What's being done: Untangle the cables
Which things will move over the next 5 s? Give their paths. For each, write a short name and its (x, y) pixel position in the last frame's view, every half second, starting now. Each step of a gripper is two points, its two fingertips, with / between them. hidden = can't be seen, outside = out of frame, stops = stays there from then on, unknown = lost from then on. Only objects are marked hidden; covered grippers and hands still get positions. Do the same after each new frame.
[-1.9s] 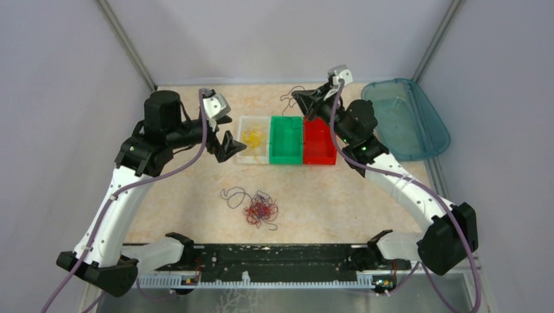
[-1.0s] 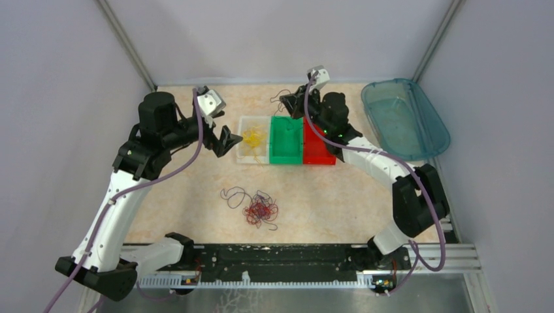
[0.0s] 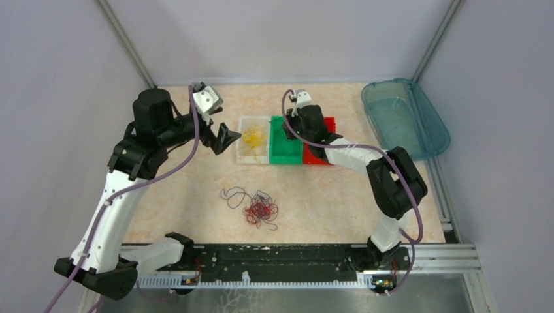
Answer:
dark purple cable: (245, 202) (245, 202) (245, 202) (245, 202) (245, 202) (245, 202) (244, 202) (238, 193) (229, 168) (225, 162) (221, 158)
red cable: (260, 212) (260, 212) (260, 212) (260, 212) (260, 212) (260, 212) (260, 212) (259, 211) (247, 194) (241, 193) (236, 194)
dark purple cable: (262, 208) (262, 208) (262, 208) (262, 208) (262, 208) (262, 208) (262, 208) (261, 207) (248, 192) (244, 191) (238, 191)
robot's left gripper: (223, 110)/(240, 133) (223, 110)/(240, 134) (223, 110)/(240, 134) (212, 108)/(230, 127) (212, 134)/(226, 151) (193, 139)/(210, 152) (184, 133)/(201, 144) (184, 129)/(201, 142) (199, 142)/(209, 160) (227, 161)/(231, 175) (227, 156)/(231, 166)
robot's right gripper: (282, 125)/(283, 125) (282, 129)/(284, 129) (280, 126)/(291, 123) (271, 127)/(276, 125) (268, 148)/(279, 141) (240, 195)/(245, 181) (233, 198)/(235, 186) (229, 183)/(229, 182) (220, 147)/(220, 147) (218, 147)/(218, 147) (215, 144)/(215, 144)

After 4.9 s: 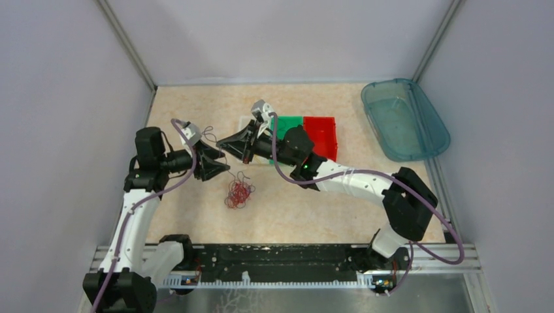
dark purple cable: (222, 158) (219, 159) (217, 159) (215, 153) (213, 140) (204, 113) (191, 95) (197, 105) (213, 125) (214, 130) (220, 133)
red cable: (238, 194) (234, 195) (237, 197) (240, 201) (243, 205) stops
dark purple cable: (241, 191) (236, 193) (239, 196) (242, 200) (246, 204) (248, 208) stops
robot's left gripper: (225, 155)/(230, 166) (230, 163)/(230, 163) (228, 155)/(228, 155) (226, 146)/(226, 146) (219, 123)/(219, 123) (196, 76)/(196, 76) (162, 29)/(162, 29) (194, 71)/(194, 71) (212, 103)/(212, 103) (214, 108)/(214, 108) (215, 111)/(215, 111)
robot's right gripper: (216, 143)/(216, 143) (213, 153)/(220, 141) (237, 178)/(242, 159) (221, 179)/(223, 171) (236, 194)/(237, 191) (243, 197)/(245, 194) (247, 201)/(249, 197) (244, 181)/(253, 165) (238, 163)/(245, 143) (224, 162)/(227, 149) (223, 157)/(223, 156)

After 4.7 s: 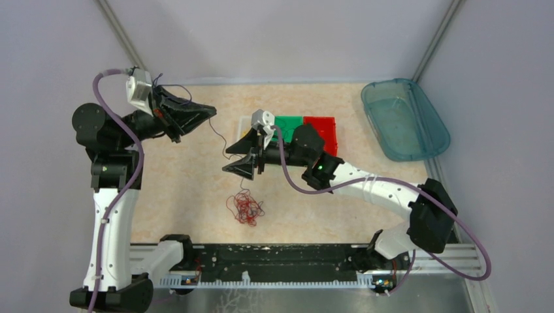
dark purple cable: (215, 130) (224, 136) (283, 121) (292, 121) (298, 114) (285, 115) (287, 118) (287, 133) (286, 141) stops
robot's left gripper: (215, 109)/(215, 109) (215, 111)/(218, 118) (222, 136)/(232, 156) (216, 146)/(229, 165) (212, 147)/(227, 164) (211, 144)/(227, 161) (211, 142)/(227, 160) (211, 142)/(227, 159) (210, 139)/(226, 157) stops
robot's right gripper: (222, 167)/(225, 151) (227, 145)/(227, 145) (275, 91)/(275, 91) (288, 86)/(288, 86) (283, 81)/(283, 81) (279, 83)/(279, 82) (281, 81)/(281, 81) (282, 103)/(282, 103) (280, 121)/(281, 121) (280, 126)/(289, 122) (279, 114)/(290, 109)

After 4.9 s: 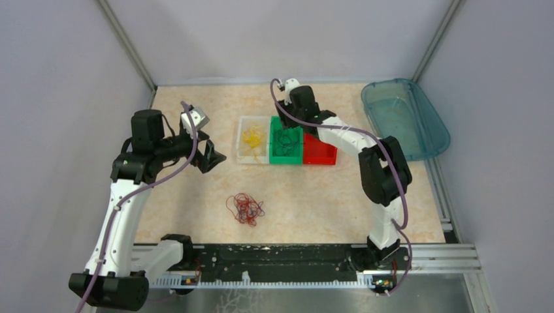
robot's left gripper: (210, 137)/(226, 156) (209, 135)/(225, 154) (209, 134)/(225, 153) (210, 134)/(226, 154) (210, 134)/(226, 154) (209, 134)/(225, 154) (209, 134)/(225, 154) (209, 134)/(225, 154) (209, 133)/(225, 153) (210, 133)/(226, 153) (219, 152)/(231, 169)
robot's right gripper: (281, 120)/(291, 116) (278, 114)/(284, 111) (267, 148)/(278, 142) (266, 142)/(277, 136) (265, 148)/(275, 144) (270, 147)/(277, 145) (276, 129)/(277, 129) (279, 137)/(280, 136) (274, 129)/(282, 128) (269, 126)/(282, 123) (251, 198)/(256, 188)

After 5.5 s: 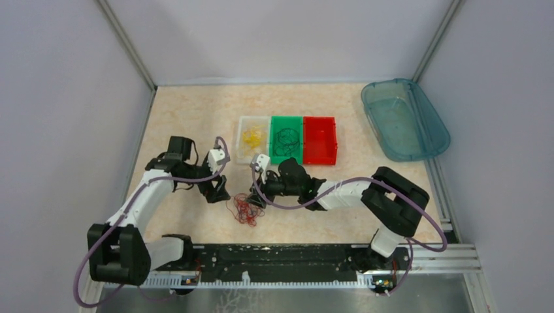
red cable: (245, 209) (244, 208) (240, 201) (236, 195) (235, 191) (236, 182) (242, 179) (236, 156) (231, 143) (234, 158) (237, 172)
dark purple cable: (249, 209) (249, 209) (243, 203) (239, 197) (238, 195) (239, 191) (253, 202) (254, 181) (253, 166) (251, 180) (249, 194)
robot's left gripper: (222, 180)/(230, 197) (227, 191)/(231, 201) (229, 179)/(229, 179) (230, 172)/(230, 172) (232, 166)/(232, 166) (229, 139)/(229, 139) (216, 108)/(216, 108) (185, 62)/(185, 62) (194, 83)/(194, 83) (209, 108)/(209, 108) (209, 115)/(209, 115)
robot's right gripper: (245, 200)/(249, 190) (255, 194)/(261, 186) (246, 184)/(254, 170) (228, 185)/(233, 167) (219, 185)/(222, 172) (226, 189)/(228, 181) (238, 197)/(241, 191) (247, 204)/(251, 198) (245, 194)/(251, 180) (236, 172)/(242, 156) (235, 180)/(238, 165)

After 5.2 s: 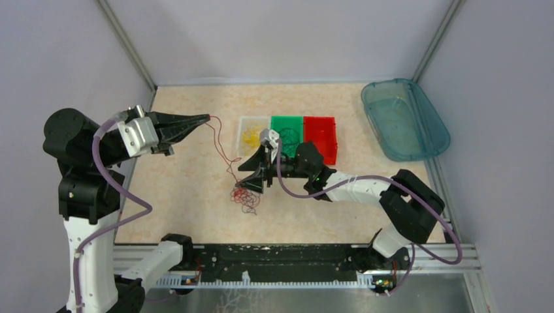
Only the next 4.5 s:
red cable: (238, 179) (240, 181) (238, 175) (228, 162) (214, 148) (204, 137) (205, 143) (205, 141) (190, 129) (166, 141)
dark purple cable: (248, 201) (249, 204) (252, 207) (248, 206) (241, 202) (235, 198) (235, 198) (235, 199) (231, 203) (218, 227)
robot's left gripper: (209, 115)/(209, 115) (209, 114)/(209, 114) (202, 101)/(202, 101) (172, 57)/(172, 57) outside outside (137, 8)/(137, 8) (127, 0)/(127, 0) outside outside
robot's right gripper: (235, 184)/(237, 169) (226, 187)/(227, 173) (228, 196)/(229, 188) (245, 210)/(248, 203) (253, 213)/(257, 206) (251, 202)/(258, 188) (221, 173)/(226, 155) (216, 189)/(219, 181) (219, 196)/(222, 190) (223, 200)/(227, 193)

